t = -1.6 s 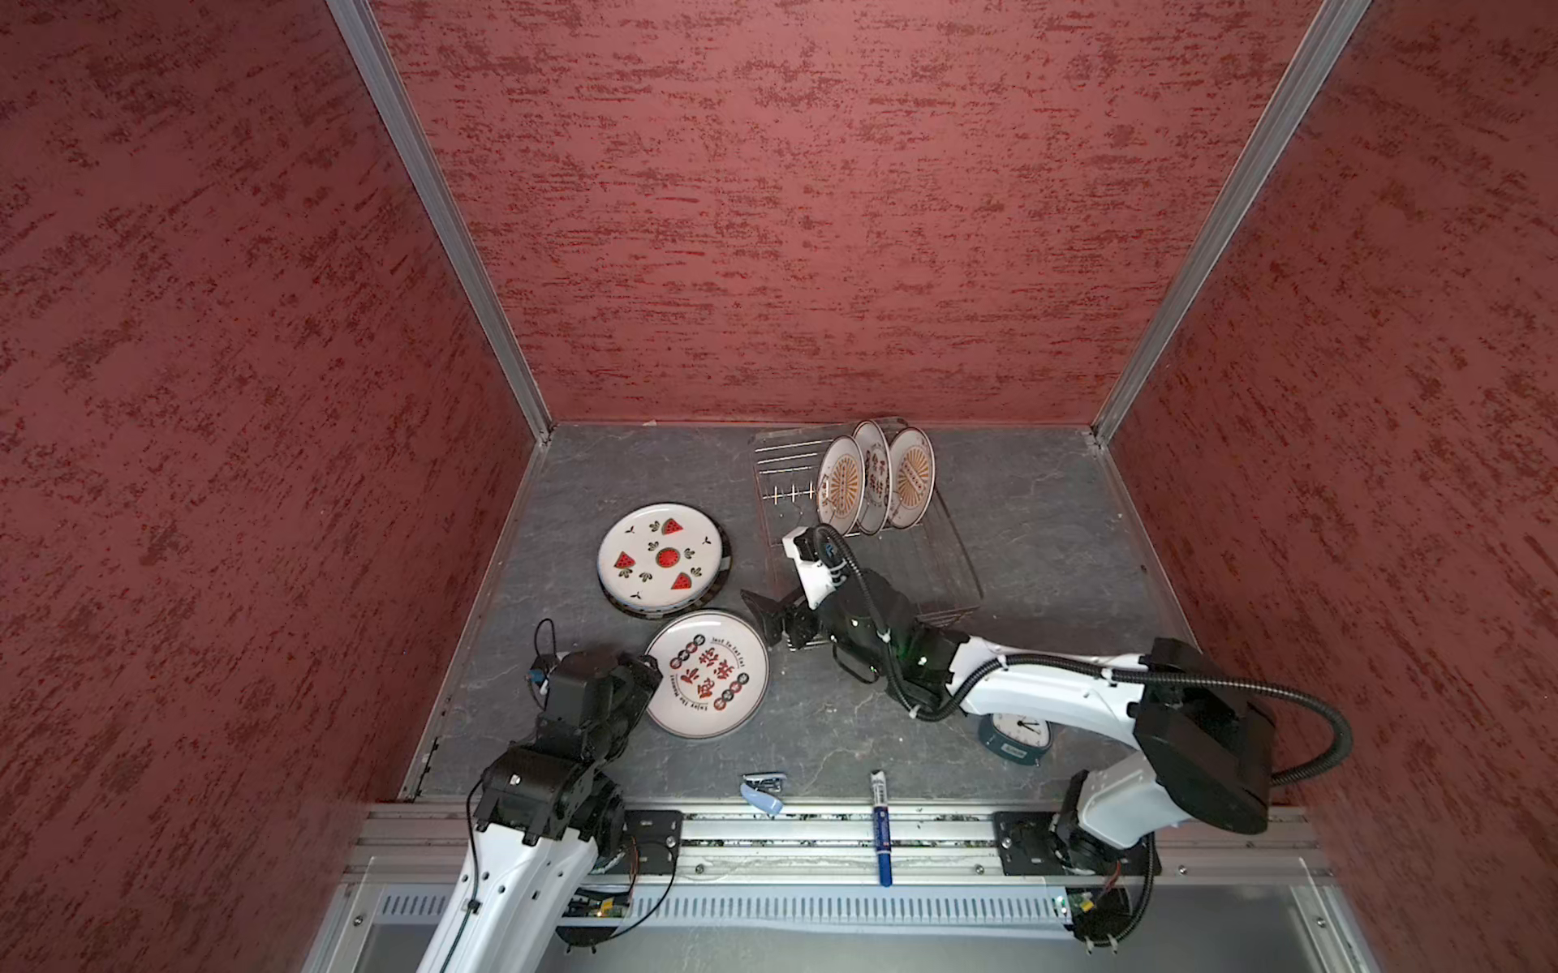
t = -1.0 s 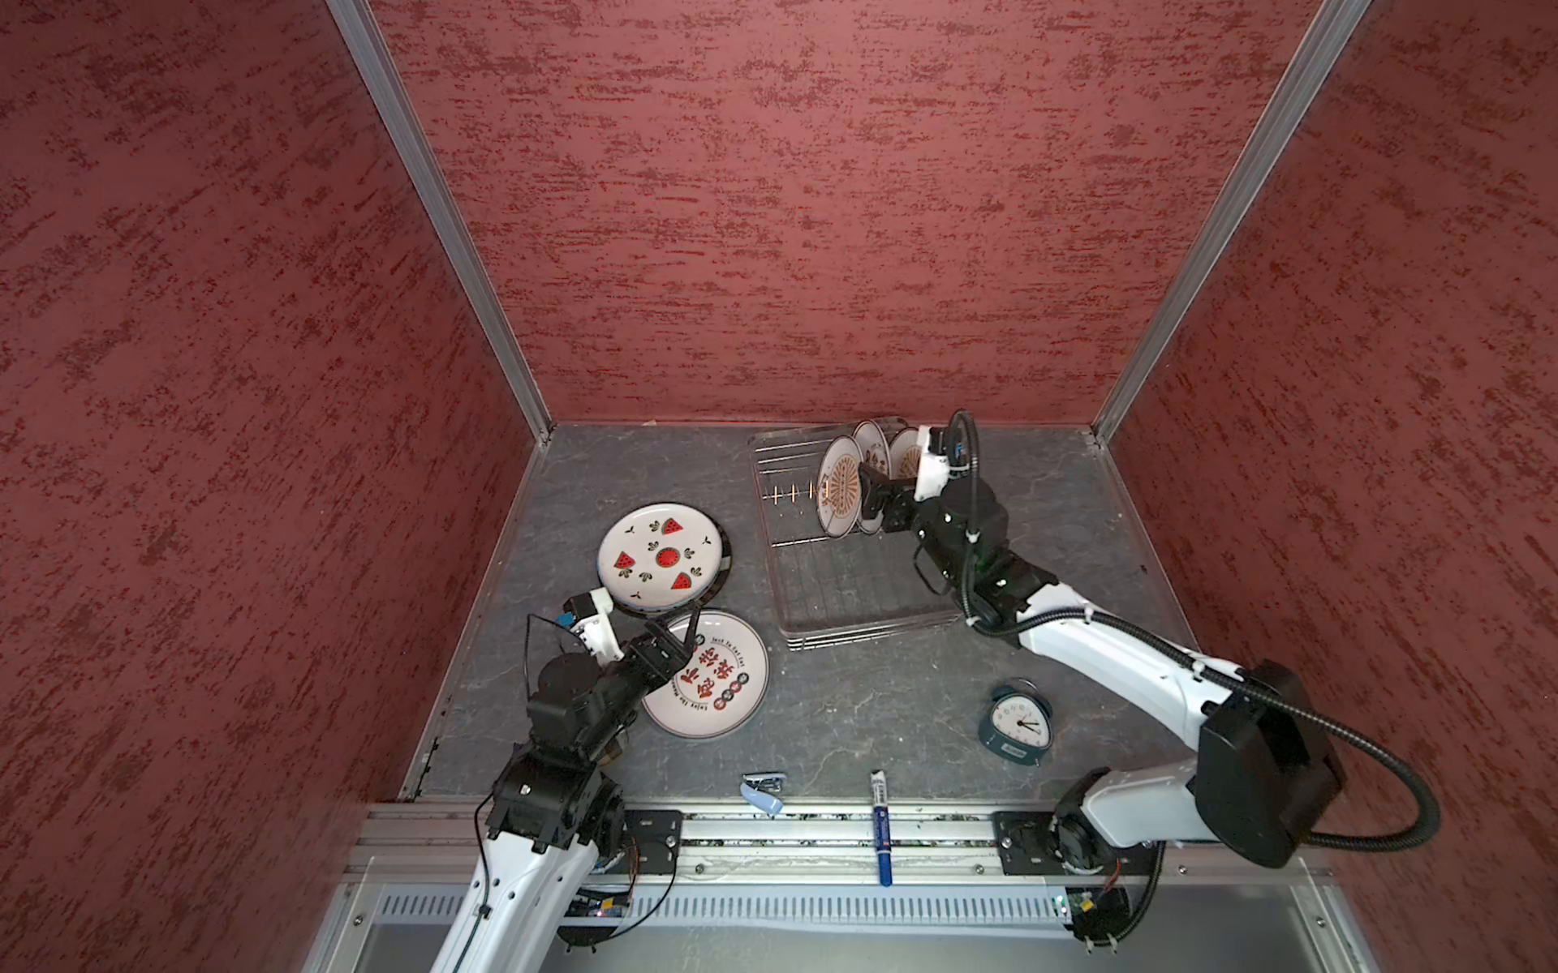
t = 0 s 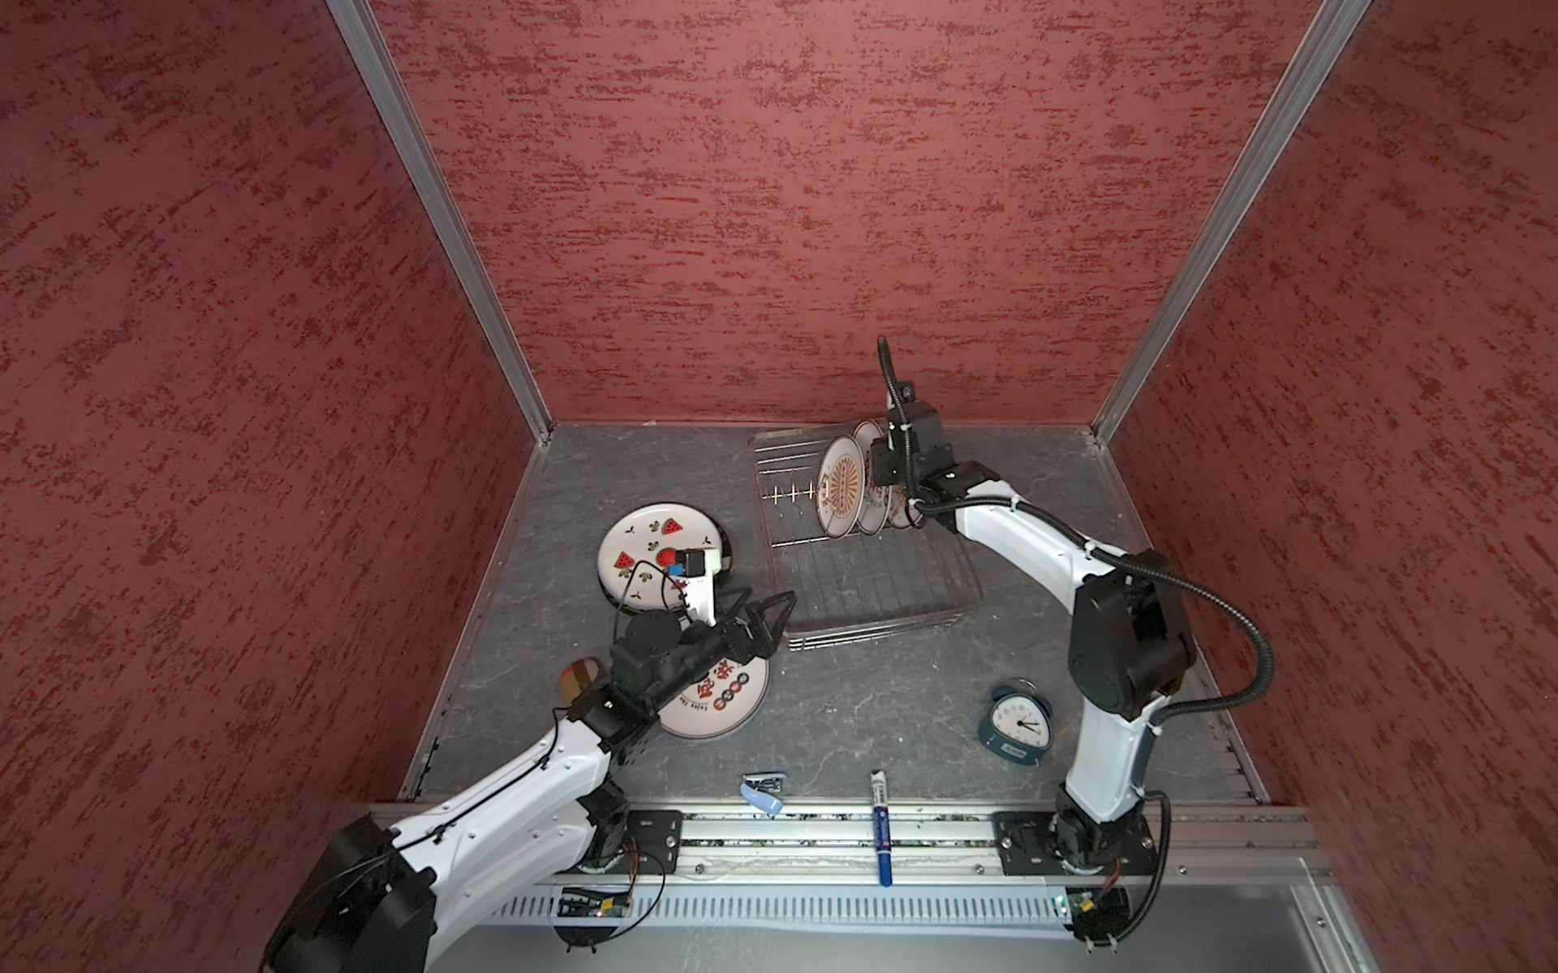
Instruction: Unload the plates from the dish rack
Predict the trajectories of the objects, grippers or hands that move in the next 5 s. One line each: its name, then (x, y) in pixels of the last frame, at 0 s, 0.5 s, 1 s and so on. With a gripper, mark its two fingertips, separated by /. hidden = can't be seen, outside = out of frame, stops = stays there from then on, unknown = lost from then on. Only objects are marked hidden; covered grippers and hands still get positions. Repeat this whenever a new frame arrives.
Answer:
white plate with red characters: (872, 477) (872, 477) (872, 477) (879, 471) (910, 474) (900, 517) (834, 576) (828, 590) (823, 596) (825, 600) (804, 589)
robot's left gripper: (753, 587)/(794, 597) (749, 584)/(790, 595) (742, 587)/(784, 596) (741, 589)/(784, 597) (740, 591)/(782, 600) (749, 598)/(789, 610) (742, 598)/(771, 617) (755, 612)/(766, 616) (770, 616)/(771, 617) (772, 621)/(773, 621) (752, 613)/(754, 613)
robot's right gripper: (881, 446)/(905, 443) (881, 450)/(891, 448) (885, 445)/(889, 444) (896, 428)/(900, 427) (942, 441)/(947, 441) (935, 501)/(939, 500) (877, 547)/(879, 545) (870, 561)/(872, 560) (865, 563)/(867, 561) (860, 566)/(867, 561) (845, 577)/(878, 556)

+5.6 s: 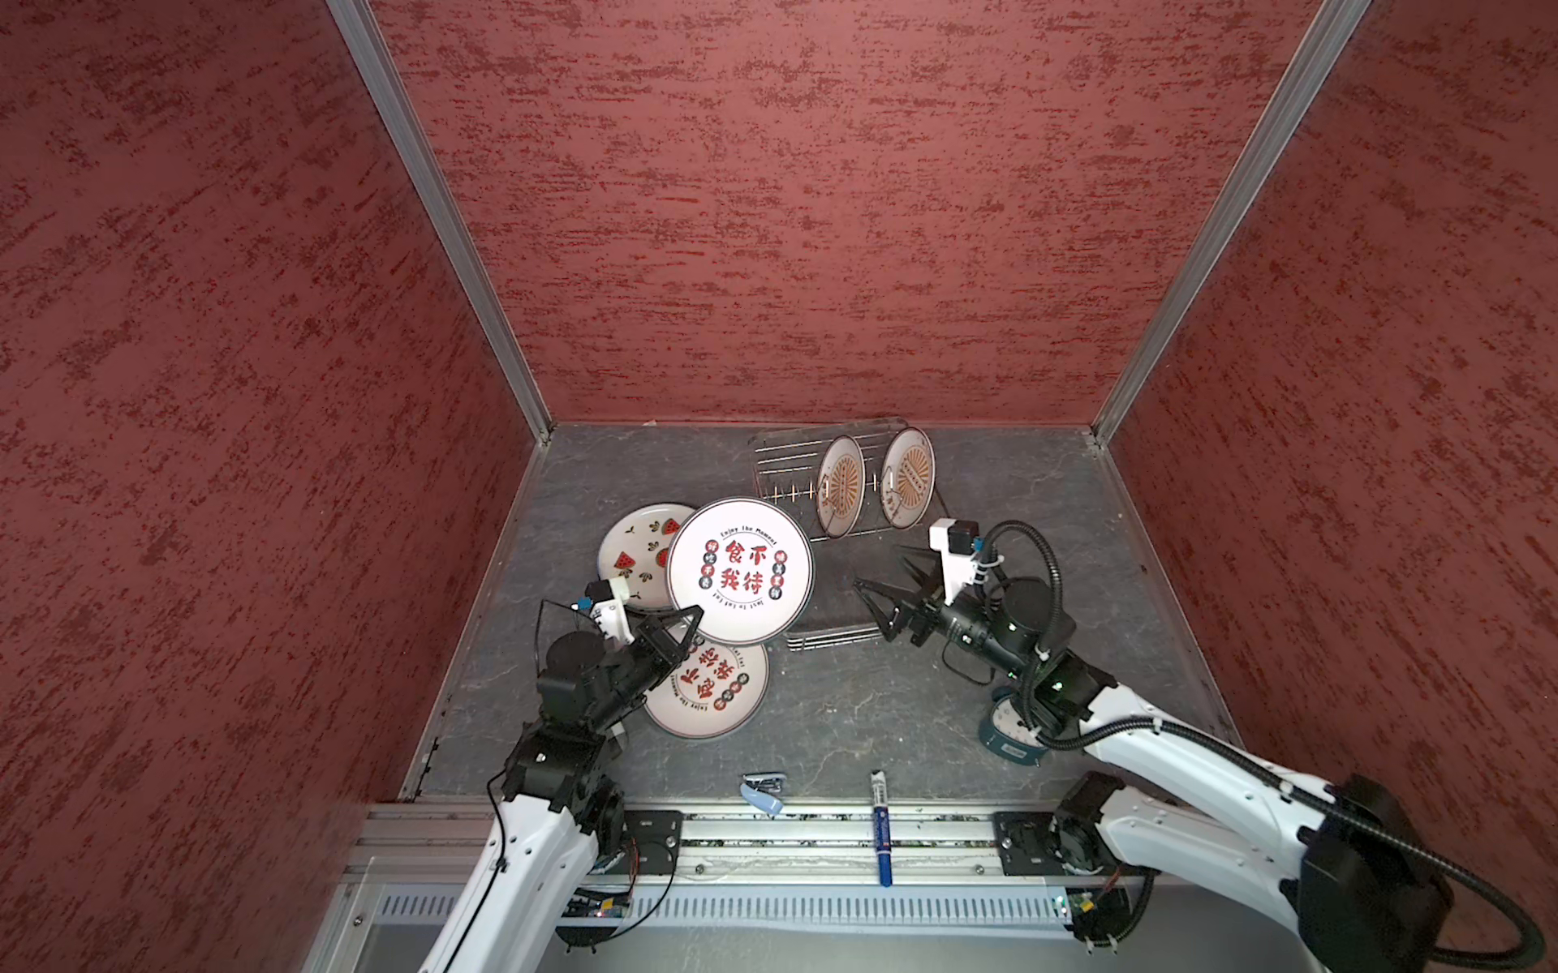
white plate with red characters: (740, 572) (705, 594) (686, 634) (687, 652) (694, 664) stops
robot's left gripper: (701, 612)/(701, 610) (668, 640)/(669, 638) (651, 685)/(652, 683) (662, 701)/(664, 699) (663, 723)/(673, 701) (649, 727)/(667, 686) (637, 700)/(662, 647) (688, 616)/(722, 591) (731, 584)/(767, 589) stops
robot's right gripper: (853, 583)/(890, 552) (803, 597)/(841, 561) (793, 596)/(834, 560) (790, 587)/(833, 553) (790, 587)/(833, 554) (791, 585)/(835, 552) (806, 555)/(857, 534) (841, 491)/(895, 485) (852, 462)/(883, 461) (851, 460)/(866, 459) (859, 458)/(862, 458)

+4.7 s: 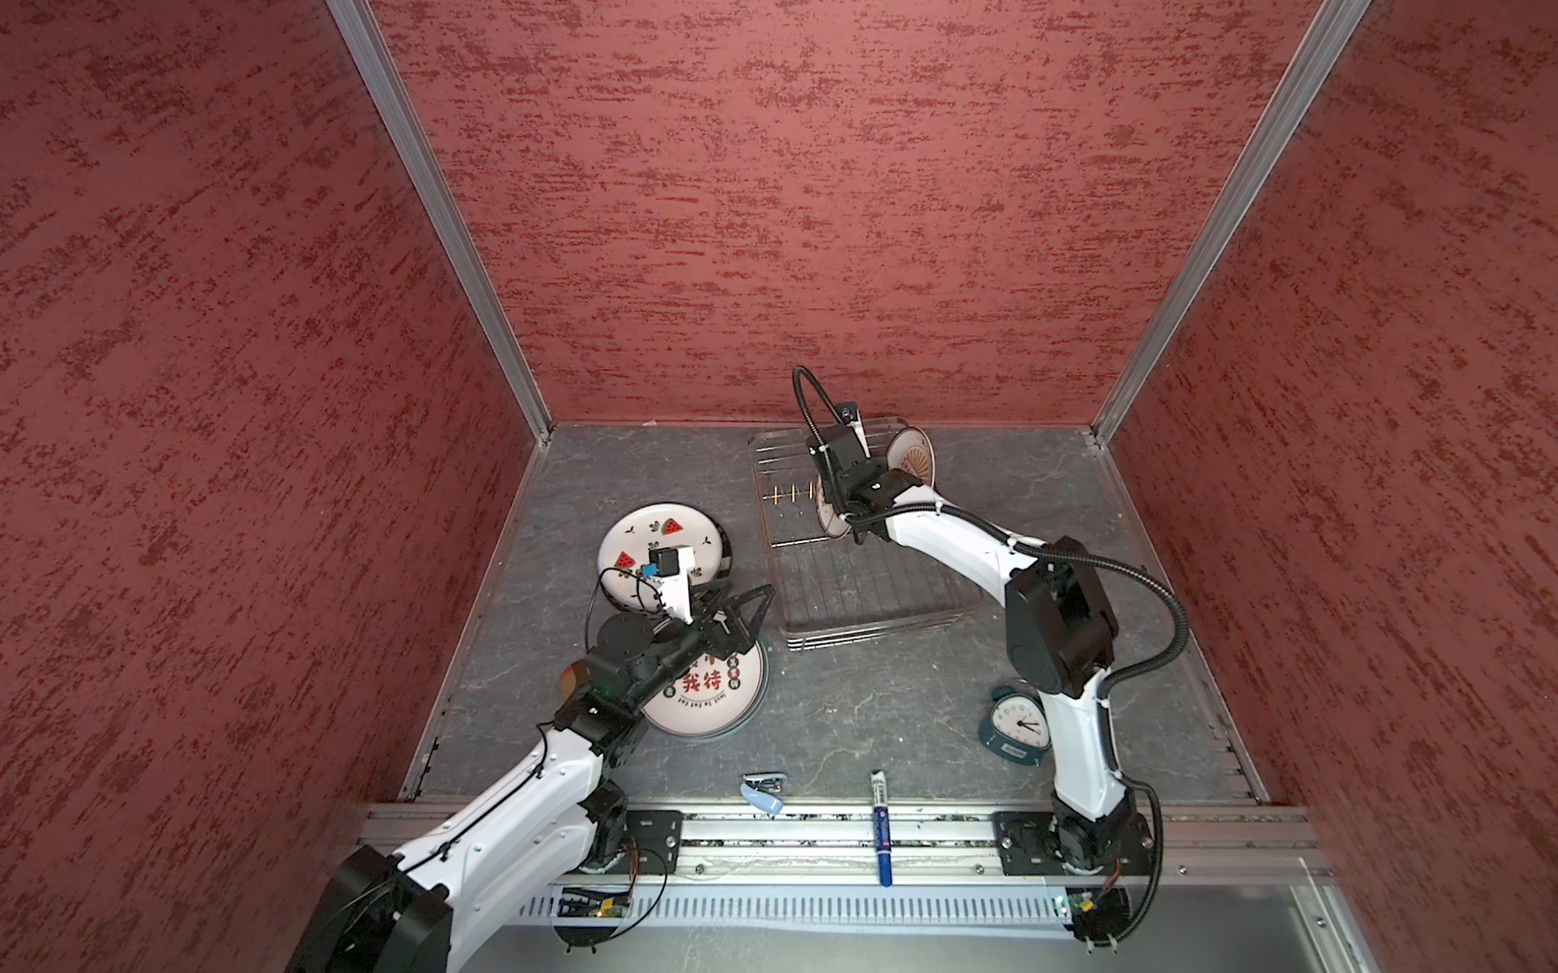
white plate with orange sunburst: (837, 486) (840, 483) (840, 482) (891, 479) (887, 534) (857, 586) (851, 603) (844, 607) (822, 597) (775, 585) (719, 588)
robot's left gripper: (734, 580)/(772, 590) (737, 583)/(774, 592) (735, 580)/(771, 591) (730, 586)/(765, 600) (753, 606)/(783, 631) (773, 603)/(804, 624) (799, 609)/(807, 614) (800, 614)/(801, 614) (778, 613)/(780, 614) (733, 597)/(734, 596) (683, 620)/(684, 618)
robot's right gripper: (857, 462)/(866, 460) (859, 458)/(862, 457) (860, 450)/(863, 449) (905, 453)/(909, 452) (937, 526)/(940, 526) (902, 572)/(904, 570) (899, 589)/(901, 588) (895, 583)/(896, 582) (866, 596)/(888, 574) (860, 601)/(885, 577) (847, 609)/(872, 583)

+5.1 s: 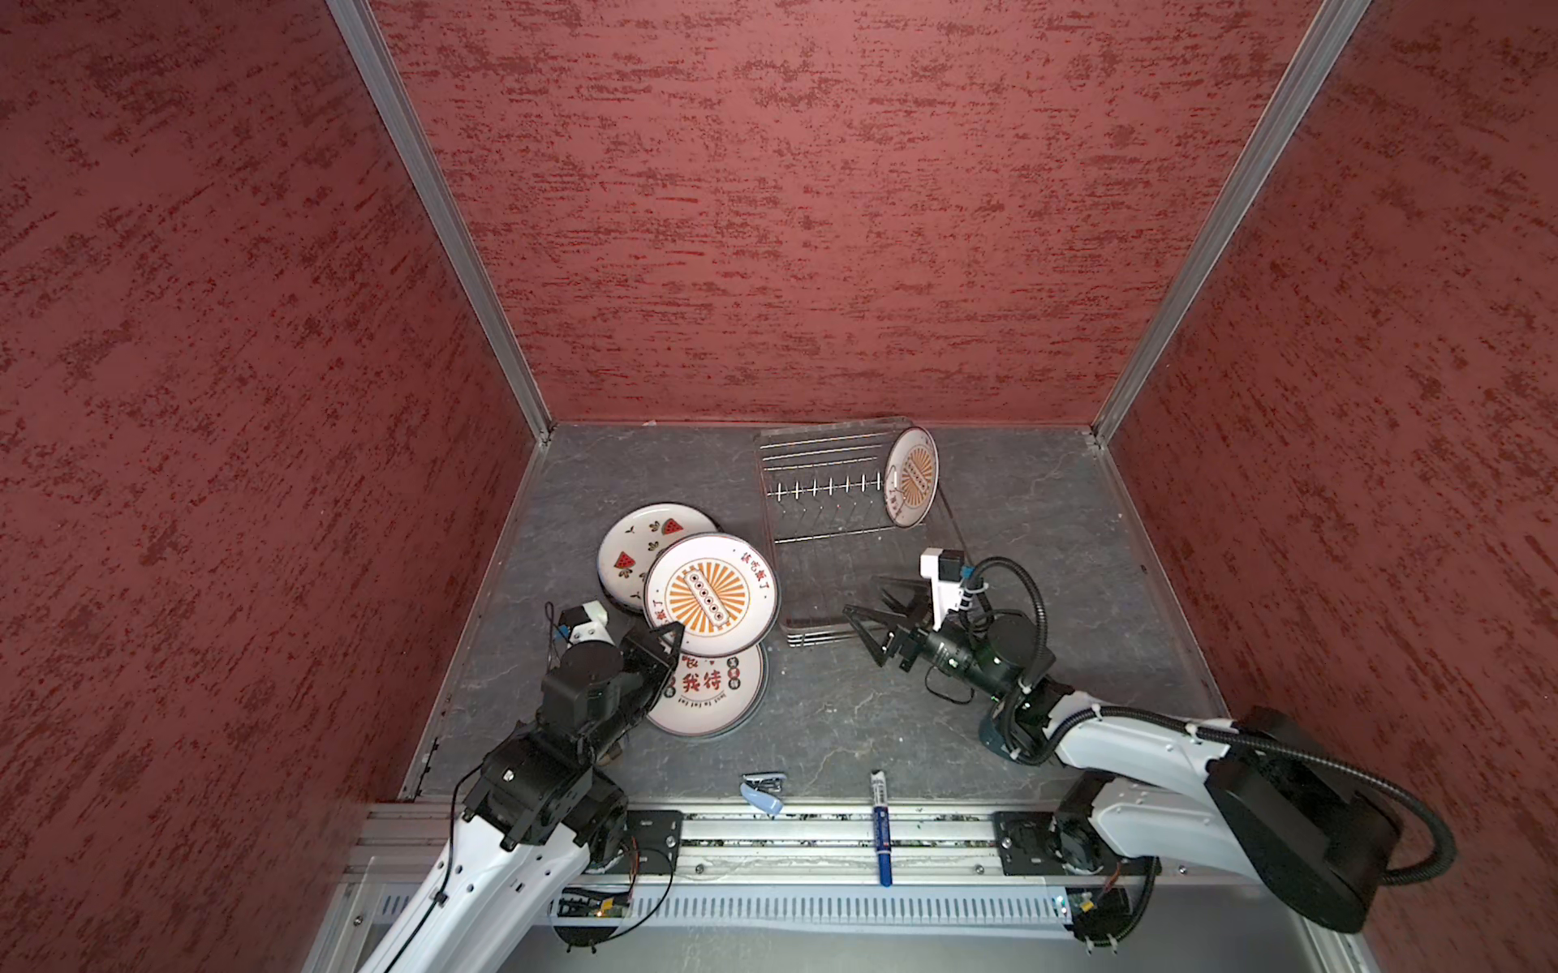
white plate with orange sunburst: (711, 594) (691, 637) (694, 664) stops
robot's left gripper: (681, 629)/(682, 627) (664, 669)/(666, 667) (664, 697)/(665, 694) (665, 715)/(674, 697) (668, 711)/(684, 680) (661, 709)/(682, 665) (658, 709)/(680, 665) (650, 709)/(678, 659) (660, 669)/(693, 621) (768, 581)/(804, 588) (781, 574)/(818, 590)
robot's right gripper: (845, 609)/(869, 583) (831, 614)/(856, 585) (826, 608)/(851, 580) (829, 603)/(853, 575) (829, 601)/(854, 574) (831, 600)/(857, 574) (832, 600)/(858, 575) (830, 602)/(857, 577) (832, 528)/(878, 513) (886, 456)/(944, 460) (922, 444)/(951, 446)

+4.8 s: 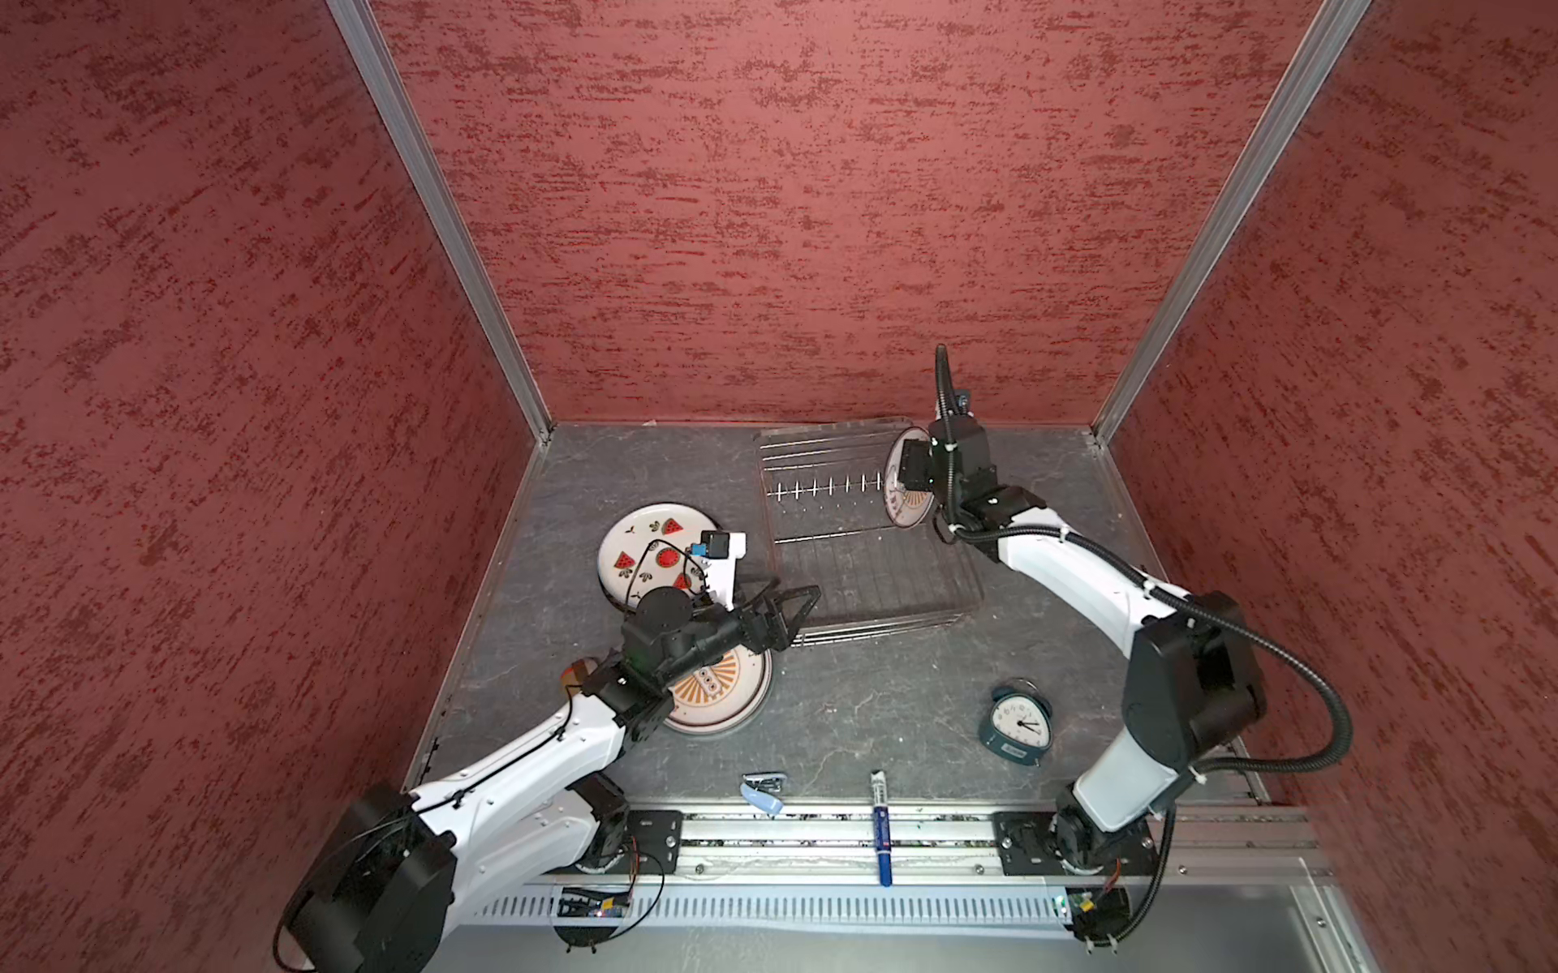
white plate with orange sunburst: (910, 477) (910, 477) (910, 477) (910, 477) (913, 472) (942, 455) (920, 486) (857, 577) (845, 597) (838, 605) (829, 604)
robot's left gripper: (781, 577)/(818, 591) (775, 574)/(813, 591) (773, 579)/(811, 596) (773, 581)/(811, 597) (769, 580)/(807, 597) (759, 584)/(798, 601) (764, 595)/(798, 619) (770, 609)/(803, 629) (784, 616)/(797, 621) stops
robot's right gripper: (910, 444)/(952, 448) (929, 445)/(947, 446) (934, 449)/(939, 449) (933, 452)/(939, 452) (934, 449)/(937, 449) (969, 441)/(973, 441) (967, 480)/(970, 480) (906, 557)/(908, 556) (893, 586)/(894, 585) stops

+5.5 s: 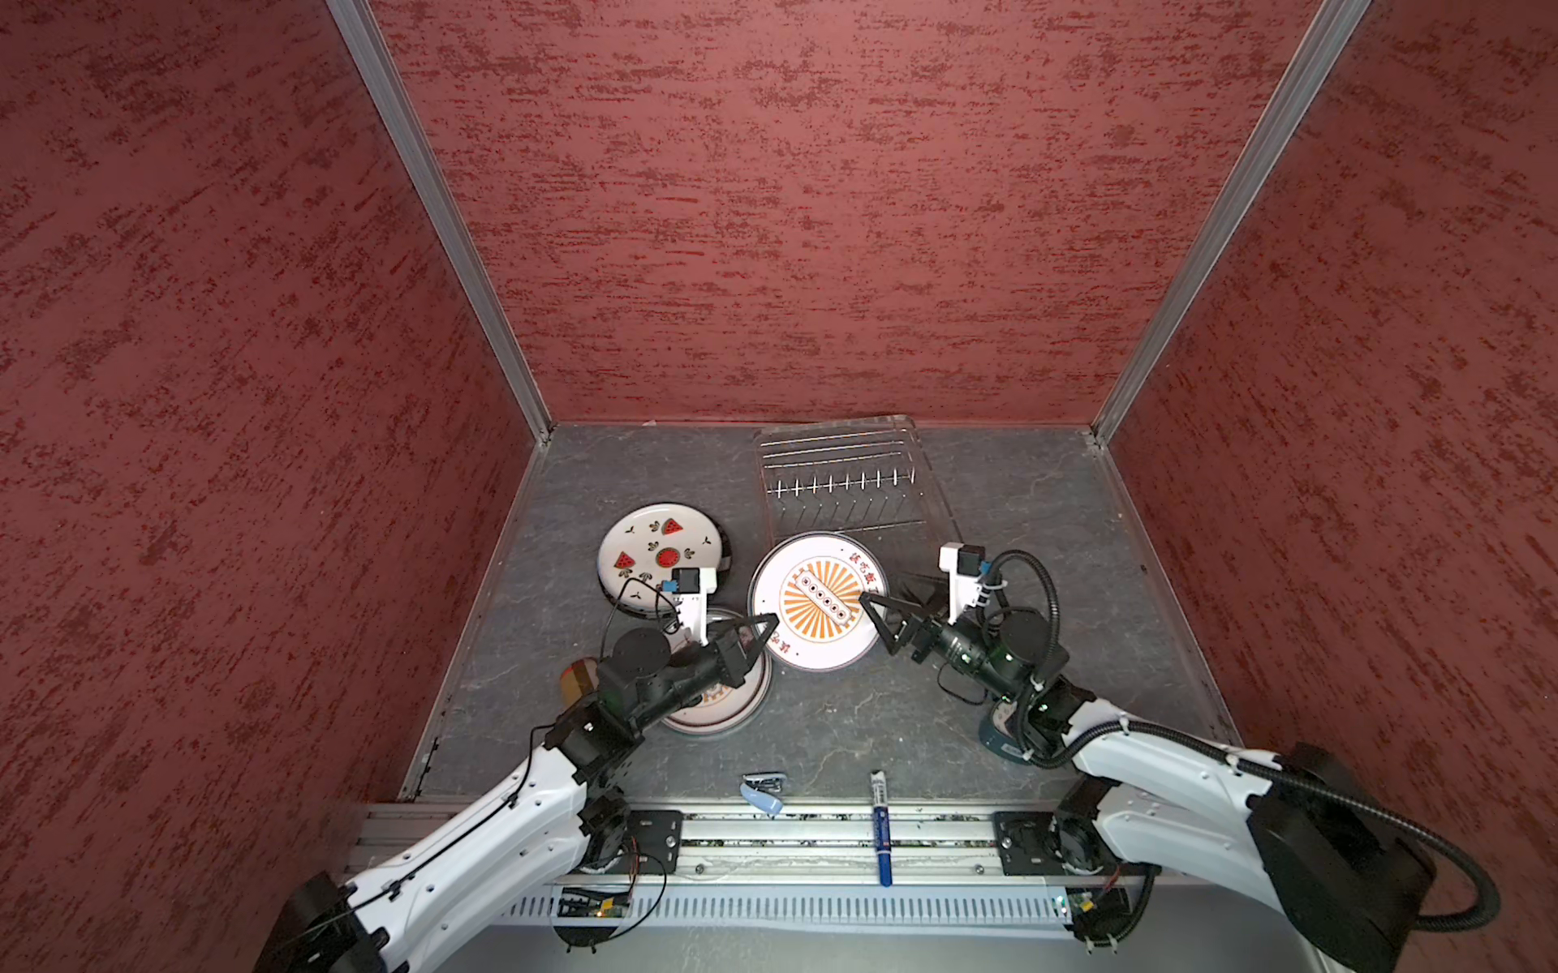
white plate with orange sunburst: (818, 601) (754, 591) (702, 608) (693, 637) (699, 658) stops
robot's left gripper: (775, 618)/(776, 618) (708, 617)/(709, 616) (667, 647)/(669, 645) (662, 671)/(664, 669) (672, 695)/(674, 692) (675, 699)/(685, 680) (665, 702)/(681, 672) (648, 702)/(666, 670) (646, 702)/(666, 669) (605, 653)/(640, 597) (560, 556)/(620, 519)
robot's right gripper: (861, 597)/(890, 577) (855, 604)/(883, 581) (828, 601)/(861, 575) (777, 601)/(817, 569) (775, 605)/(817, 572) (777, 601)/(819, 569) (776, 602)/(818, 569) (776, 601)/(819, 569) (776, 602)/(819, 570) (850, 531)/(905, 518) (1061, 503)/(1122, 533)

